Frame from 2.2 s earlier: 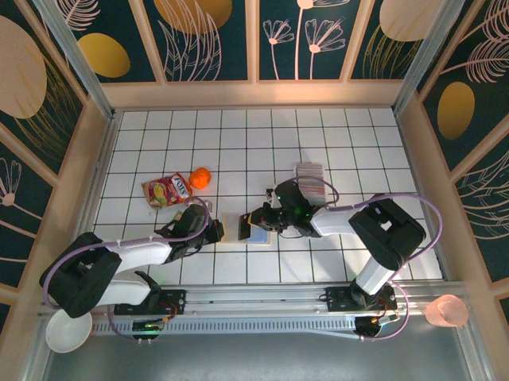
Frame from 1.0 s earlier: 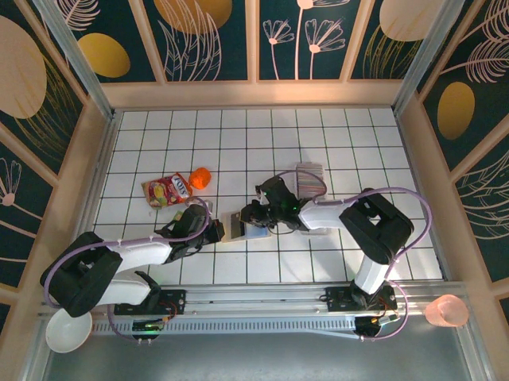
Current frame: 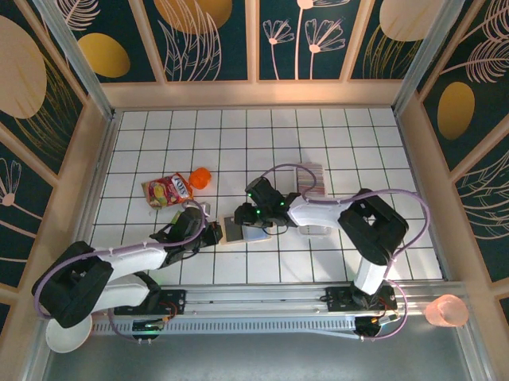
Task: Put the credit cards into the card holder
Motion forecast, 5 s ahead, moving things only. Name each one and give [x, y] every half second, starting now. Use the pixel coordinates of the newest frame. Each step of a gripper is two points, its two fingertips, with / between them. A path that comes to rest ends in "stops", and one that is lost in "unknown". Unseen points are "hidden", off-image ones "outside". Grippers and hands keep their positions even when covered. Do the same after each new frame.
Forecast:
robot's left gripper: [221, 231]/[221, 231] [217, 228]/[222, 227] [218, 230]/[222, 230] [218, 231]/[222, 230] [216, 233]/[219, 232] [218, 233]/[218, 233] [218, 234]/[218, 234] [217, 233]/[217, 233] [210, 230]/[215, 229] [205, 228]/[216, 226] [205, 227]/[219, 224]
robot's right gripper: [238, 219]/[247, 221] [247, 223]/[258, 223] [251, 231]/[262, 232] [245, 230]/[256, 231] [237, 231]/[248, 231] [233, 231]/[243, 232] [223, 227]/[232, 229] [209, 216]/[217, 217] [245, 172]/[253, 168] [297, 208]/[300, 188] [314, 214]/[312, 190]

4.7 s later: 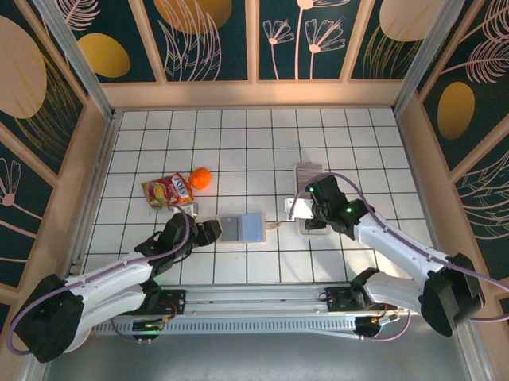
black credit card: hidden hidden hidden hidden hidden hidden hidden hidden hidden [300, 202] [258, 211]
robot's right gripper: [307, 216]/[308, 191] [314, 214]/[312, 190] [312, 211]/[310, 193] [313, 208]/[311, 195] [313, 208]/[312, 200] [313, 207]/[312, 200] [314, 205]/[313, 201] [314, 208]/[314, 208] [311, 208]/[311, 208] [304, 186]/[304, 186] [264, 211]/[264, 211]

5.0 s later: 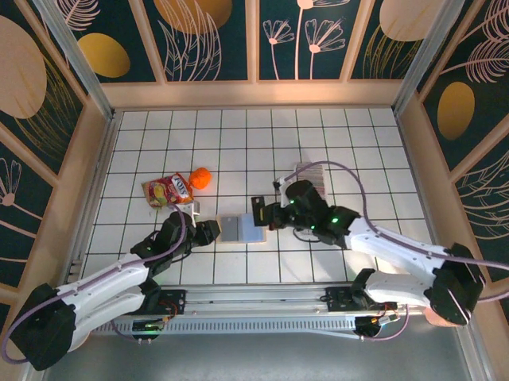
black credit card: [258, 211] [250, 220] [245, 225] [244, 224] [244, 224] [243, 225] [242, 225] [241, 226] stops
robot's right gripper: [263, 212]/[263, 212] [248, 223]/[248, 223] [246, 225]/[246, 225] [248, 225]/[248, 225] [246, 224]/[246, 224] [247, 225]/[247, 225] [246, 227]/[246, 227] [244, 228]/[244, 228] stops

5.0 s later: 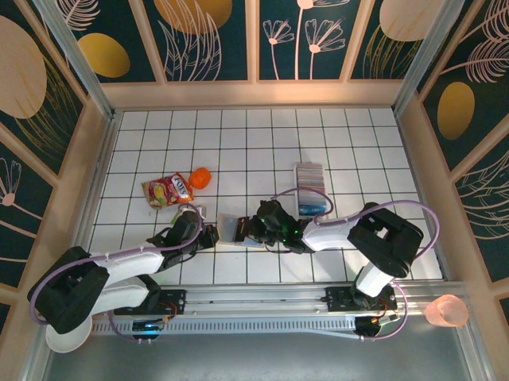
black credit card: [242, 229] [241, 229] [239, 229] [238, 229] [237, 229] [233, 229] stops
robot's right gripper: [244, 230]/[244, 230] [243, 231]/[245, 231] [244, 231]/[247, 231] [241, 229]/[245, 230] [243, 228]/[248, 229] [237, 229]/[241, 229] [234, 229]/[240, 230] [237, 226]/[240, 226] [238, 227]/[242, 228] [236, 229]/[240, 229] [236, 223]/[243, 224]

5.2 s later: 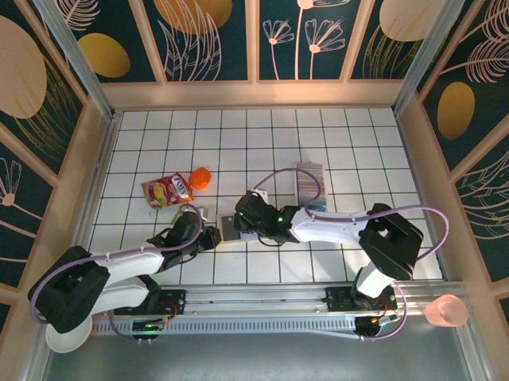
robot's left gripper: [217, 235]/[219, 234] [217, 234]/[220, 234] [218, 234]/[219, 234] [217, 234]/[218, 233] [217, 233]/[217, 233] [217, 233]/[217, 233] [214, 231]/[214, 231] [205, 231]/[205, 231] [196, 231]/[201, 229] [201, 222]/[211, 219] [204, 221]/[215, 218]
robot's right gripper: [239, 220]/[248, 220] [250, 230]/[260, 231] [239, 228]/[250, 229] [233, 228]/[244, 229] [233, 225]/[243, 227] [229, 223]/[239, 226] [224, 223]/[234, 225] [207, 216]/[217, 218] [199, 192]/[209, 190] [255, 191]/[265, 172] [313, 218]/[313, 189]

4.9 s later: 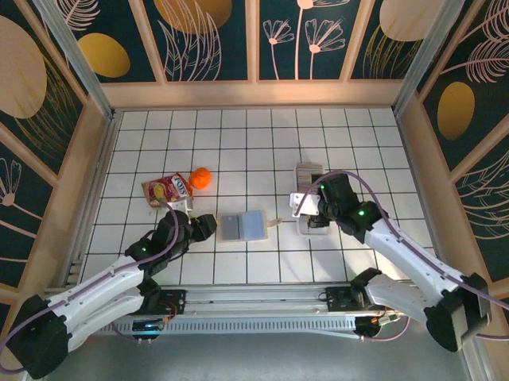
robot's right gripper: [309, 212]/[311, 183] [311, 212]/[309, 185] [310, 211]/[307, 189] [311, 210]/[309, 195] [311, 207]/[309, 195] [311, 205]/[310, 196] [311, 203]/[311, 199] [312, 207]/[311, 205] [300, 186]/[300, 186] [302, 185]/[302, 185] [311, 218]/[311, 218]

